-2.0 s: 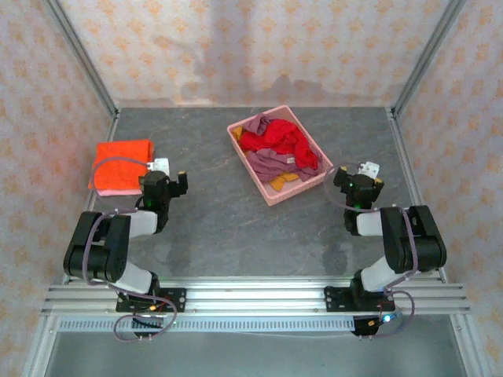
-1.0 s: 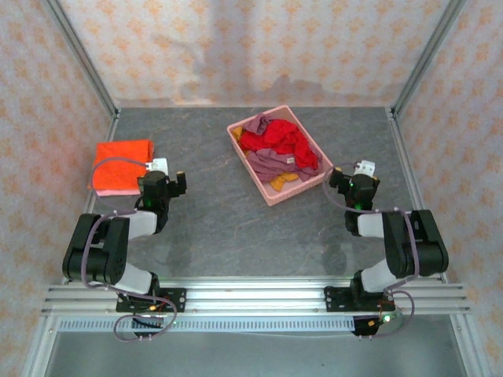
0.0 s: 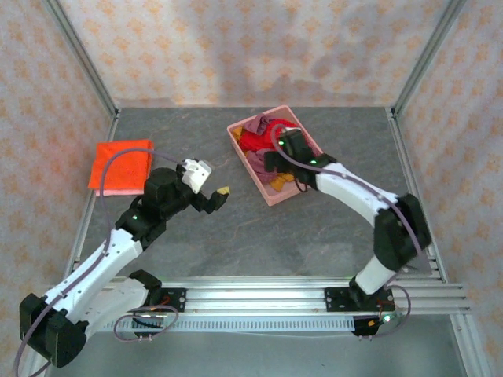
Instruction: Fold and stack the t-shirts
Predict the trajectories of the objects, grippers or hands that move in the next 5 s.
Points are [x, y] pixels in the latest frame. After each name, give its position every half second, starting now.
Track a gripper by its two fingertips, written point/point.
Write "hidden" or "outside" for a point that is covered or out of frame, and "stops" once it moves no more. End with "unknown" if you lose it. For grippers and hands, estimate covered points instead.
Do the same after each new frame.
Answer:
pink plastic basket: [280, 155] [296, 152] [313, 150] [353, 149] [372, 144] [378, 141] stops
red t-shirt: [283, 141] [300, 138] [318, 136] [357, 136] [379, 134] [382, 131] [381, 131] [379, 131] [377, 132] [363, 134] [313, 131]
mauve t-shirt: [277, 155] [293, 152] [310, 150] [350, 148] [372, 144] [376, 141] [374, 141] [373, 141] [373, 140] [376, 139] [377, 138]
yellow t-shirt: [267, 162] [284, 160] [300, 157] [336, 152] [356, 144] [360, 141] stops
robot's left gripper: [203, 166]/[227, 187] [207, 173]/[228, 196] [209, 176]/[229, 198] [215, 175]/[235, 198] [219, 176]/[238, 199] [221, 175]/[240, 198] [235, 178]/[252, 201] [252, 180]/[267, 204] [253, 179]/[268, 204] [253, 177]/[268, 203] [236, 174]/[256, 195]
robot's right gripper: [271, 159]/[298, 157] [248, 166]/[253, 164] [266, 160]/[266, 160] [320, 149]/[320, 149] [338, 140]/[338, 140] [337, 140]/[345, 138] [345, 118]/[367, 121] [372, 118]/[384, 124] [373, 115]/[373, 115] [378, 73]/[378, 73] [320, 51]/[320, 51]

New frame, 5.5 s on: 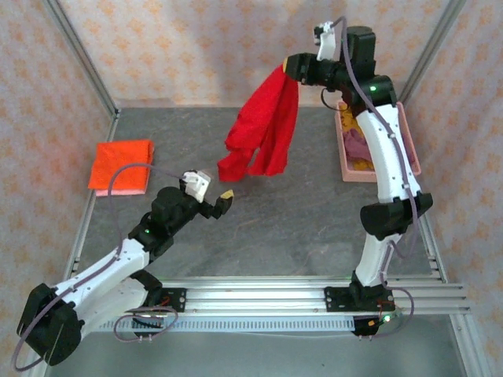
red t-shirt: [264, 128] [262, 166] [262, 166] [262, 166] [262, 166] [262, 166] [268, 163] [283, 164] [284, 164] [284, 163] [279, 127]
robot's left gripper: [205, 173]/[231, 190] [185, 178]/[213, 183] [181, 182]/[207, 174] [189, 180]/[210, 166] [189, 183]/[203, 165] [179, 190]/[193, 171] [188, 186]/[204, 167] [222, 180]/[234, 163] [231, 177]/[237, 165] [229, 167]/[229, 167] [178, 108]/[178, 108]
robot's right gripper: [285, 64]/[292, 64] [312, 134]/[331, 140] [323, 134]/[340, 141] [287, 141]/[306, 143] [231, 173]/[249, 166] [241, 173]/[241, 173] [299, 127]/[299, 127] [326, 128]/[326, 128] [326, 134]/[326, 134] [328, 133]/[328, 133] [337, 73]/[337, 73]

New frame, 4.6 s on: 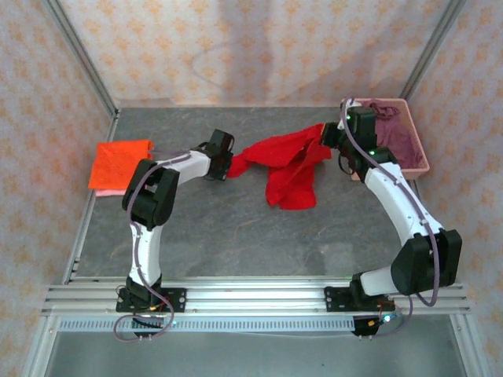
red t-shirt: [284, 163] [275, 127] [250, 125] [248, 123] [210, 98] [233, 138] [238, 159] [238, 159] [238, 159] [246, 159] [255, 159]
robot's left gripper: [225, 165]/[225, 165] [165, 98]/[165, 98] [115, 89]/[115, 89] [122, 91]/[122, 91] [68, 59]/[68, 59] [174, 155]/[174, 155] [206, 199]/[219, 189] [136, 189]/[155, 164] [133, 199]/[148, 173] [155, 196]/[167, 178] [181, 198]/[186, 185]
robot's right gripper: [327, 128]/[327, 128] [337, 64]/[337, 64] [331, 63]/[331, 63] [318, 60]/[318, 60] [291, 19]/[291, 19] [295, 108]/[295, 108] [308, 137]/[328, 145] [254, 163]/[274, 163] [203, 207]/[212, 204] [246, 207]/[251, 208] [254, 206]/[259, 207]

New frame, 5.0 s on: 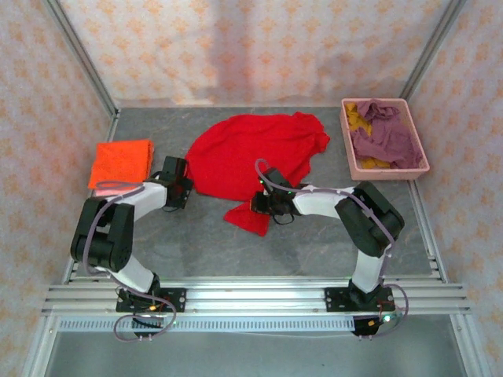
robot's left gripper: [182, 198]/[187, 185] [183, 196]/[184, 193] [175, 176]/[175, 176] [166, 183]/[166, 183] [170, 202]/[170, 202] [170, 202]/[170, 202] [169, 202]/[169, 202] [169, 203]/[169, 203] [166, 208]/[169, 204] [160, 217]/[169, 201] [164, 216]/[170, 202]
robot's right gripper: [254, 206]/[259, 207] [255, 206]/[259, 207] [258, 207]/[261, 207] [282, 201]/[292, 204] [297, 199]/[313, 204] [272, 219]/[281, 220] [287, 202]/[287, 202] [329, 202]/[332, 205] [320, 209]/[338, 218] [306, 217]/[325, 223] [304, 215]/[322, 222]

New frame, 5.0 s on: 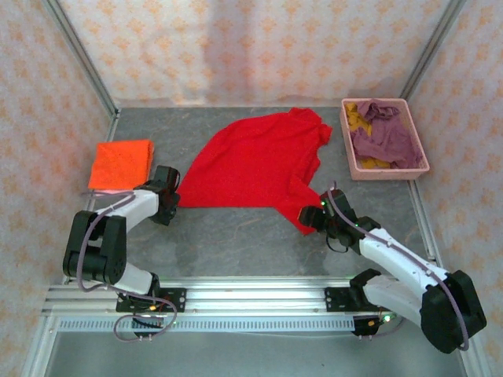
red t-shirt: [262, 165] [262, 165] [262, 165] [262, 165] [262, 165] [262, 165] [262, 165] [262, 159] [257, 163] [252, 154] [245, 100]
robot's left gripper: [164, 216]/[170, 202] [166, 203]/[172, 189] [172, 205]/[176, 192] [173, 199]/[173, 199] [170, 196]/[170, 196] [169, 197]/[169, 197] [169, 197]/[169, 197] [164, 194]/[164, 194] [138, 162]/[138, 162] [158, 128]/[158, 128] [141, 41]/[141, 41]
robot's right gripper: [304, 215]/[322, 222] [302, 214]/[320, 221] [302, 214]/[319, 220] [306, 212]/[322, 219] [311, 223]/[328, 230] [317, 220]/[336, 225] [322, 220]/[332, 223] [322, 203]/[322, 203] [336, 163]/[336, 163] [322, 125]/[322, 125] [332, 26]/[332, 26]

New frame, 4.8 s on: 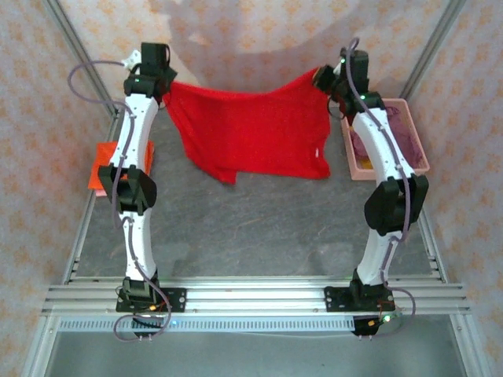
red t-shirt: [251, 130] [236, 55] [238, 153] [230, 179] [229, 185] [229, 185] [229, 185] [241, 170] [246, 161] stops
robot's left gripper: [158, 78]/[158, 78] [94, 26]/[94, 26] [134, 182]/[134, 182] [140, 217]/[140, 217] [135, 226]/[137, 223] [126, 213]/[144, 191] [159, 183]/[168, 175] [173, 165]/[180, 159] [184, 151]/[196, 142] [165, 150]/[187, 133] [146, 181]/[170, 164]
robot's right gripper: [318, 75]/[319, 75] [362, 6]/[362, 6] [331, 165]/[331, 165] [320, 223]/[320, 223] [310, 228]/[312, 230] [299, 192]/[317, 199] [275, 164]/[280, 166] [293, 145]/[295, 146] [298, 132]/[309, 139] [281, 161]/[299, 161] [285, 209]/[291, 207]

